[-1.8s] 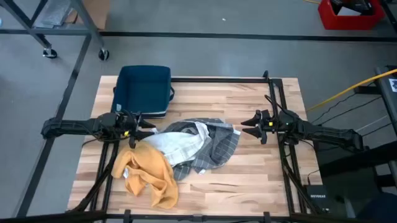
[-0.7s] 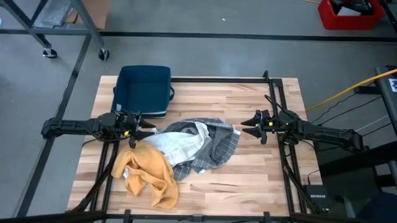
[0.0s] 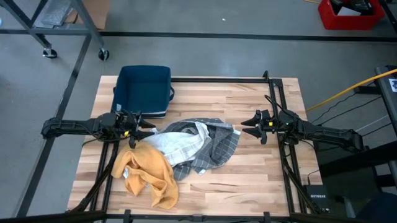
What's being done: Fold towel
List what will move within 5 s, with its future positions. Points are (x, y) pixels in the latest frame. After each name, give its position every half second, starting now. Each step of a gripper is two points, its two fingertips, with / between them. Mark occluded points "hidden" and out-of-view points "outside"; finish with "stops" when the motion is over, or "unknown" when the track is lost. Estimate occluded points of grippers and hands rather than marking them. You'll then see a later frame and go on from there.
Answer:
robot's left gripper: (157, 128)/(156, 134) (157, 128)/(156, 134) (157, 128)/(156, 134) (157, 128)/(156, 134) (157, 128)/(156, 134) (157, 128)/(156, 134) (156, 128)/(156, 135) (153, 117)/(151, 121) (150, 107)/(150, 111) (165, 124)/(165, 129) (182, 141)/(183, 146)

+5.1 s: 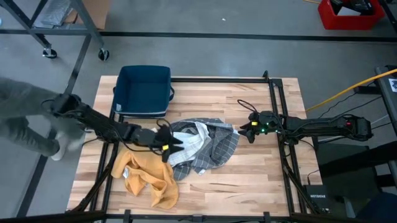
robot's left gripper: (183, 145)/(184, 150) (187, 158)/(188, 164) (188, 158)/(189, 164) (188, 158)/(189, 164) (188, 158)/(189, 164) (188, 158)/(189, 164) (188, 158)/(189, 164) (188, 158)/(189, 164) (188, 158)/(189, 164) (188, 158)/(188, 164) (192, 170)/(193, 176)
robot's right gripper: (238, 132)/(240, 128) (241, 133)/(244, 128) (239, 132)/(243, 128) (238, 133)/(242, 130) (238, 135)/(242, 132) (238, 135)/(241, 133) (237, 136)/(241, 133) (235, 135)/(238, 133) (235, 136)/(235, 136) (229, 133)/(229, 133) (227, 132)/(227, 132)

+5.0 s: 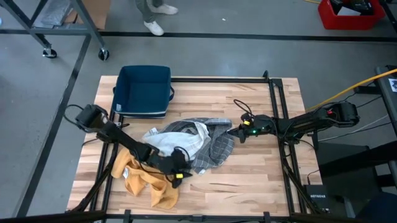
gray checkered towel: (200, 146) (200, 145) (199, 143) (198, 141) (198, 139) (197, 136) (196, 134) (196, 131) (197, 128) (198, 126) (198, 125)
white towel: (177, 144) (176, 144) (175, 143) (175, 141) (175, 139) (175, 137) stops
orange towel: (147, 173) (146, 173) (146, 172) (146, 170) (147, 169) (148, 167) (150, 165) stops
robot's left gripper: (192, 170)/(193, 176) (191, 181)/(193, 185) (188, 173)/(192, 176) (191, 167)/(195, 168) (191, 164)/(196, 165) (192, 160)/(197, 160) (194, 161)/(198, 162) (199, 164)/(202, 167) (205, 152)/(208, 158) (203, 143)/(207, 149) (200, 150)/(204, 155)
robot's right gripper: (227, 132)/(227, 132) (227, 133)/(227, 133) (227, 133)/(227, 133) (227, 134)/(227, 134) (227, 134)/(227, 134) (227, 136)/(227, 136) (226, 133)/(226, 133) (221, 121)/(221, 121) (215, 106)/(215, 106) (215, 95)/(215, 95) (214, 94)/(214, 94)

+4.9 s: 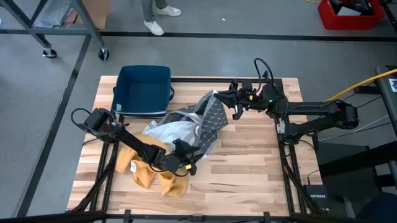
gray checkered towel: (198, 125) (198, 125) (198, 124) (198, 123) (199, 122) (199, 121) (200, 119) (201, 118) (203, 116) (218, 112) (221, 98)
robot's left gripper: (201, 149)/(204, 155) (194, 143)/(199, 149) (195, 140)/(199, 145) (197, 139)/(201, 145) (200, 140)/(204, 145) (195, 143)/(200, 147) (193, 145)/(198, 149) (196, 149)/(198, 151) (201, 143)/(201, 143) (202, 115)/(202, 115) (194, 85)/(194, 85)
robot's right gripper: (214, 94)/(214, 93) (214, 93)/(214, 93) (215, 88)/(215, 88) (216, 85)/(216, 85) (218, 82)/(218, 82) (221, 79)/(221, 79) (223, 75)/(223, 75) (221, 77)/(221, 76) (237, 71)/(237, 71) (274, 61)/(274, 61) (300, 38)/(300, 38)

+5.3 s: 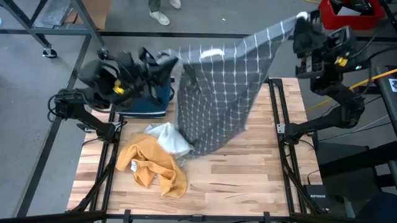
gray checkered towel: (222, 90) (234, 78) (228, 61) (227, 53) (223, 46) (221, 41) (224, 40) (226, 40) (228, 44) (231, 56) (238, 75)
robot's left gripper: (177, 59)/(177, 59) (171, 42)/(171, 42) (167, 11)/(167, 11) (169, 0)/(169, 0) outside outside outside outside outside (192, 22)/(192, 22) (189, 59)/(189, 59)
robot's right gripper: (303, 15)/(303, 14) outside outside outside outside outside outside outside outside outside (316, 15)/(316, 15)

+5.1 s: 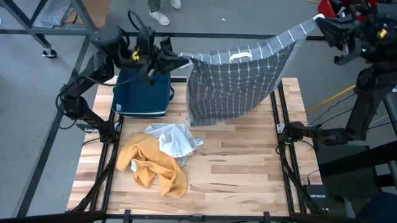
gray checkered towel: (239, 79) (234, 64) (230, 48) (232, 52) (242, 75) (242, 101) (239, 121) (237, 122) (235, 114) (236, 106) (238, 99)
robot's left gripper: (189, 60)/(189, 60) (176, 9)/(176, 9) outside (175, 24)/(175, 24) (189, 71)/(189, 71) (188, 100)/(188, 100) (186, 106)/(186, 106) (185, 101)/(185, 101) (182, 86)/(182, 86) (180, 72)/(180, 72) (184, 69)/(184, 69)
robot's right gripper: (320, 17)/(320, 17) outside outside (317, 0)/outside (311, 28)/(311, 28) (313, 60)/(313, 60) (309, 87)/(309, 87) (297, 82)/(297, 82) (290, 67)/(291, 67) (293, 51)/(293, 51) (294, 49)/(294, 49)

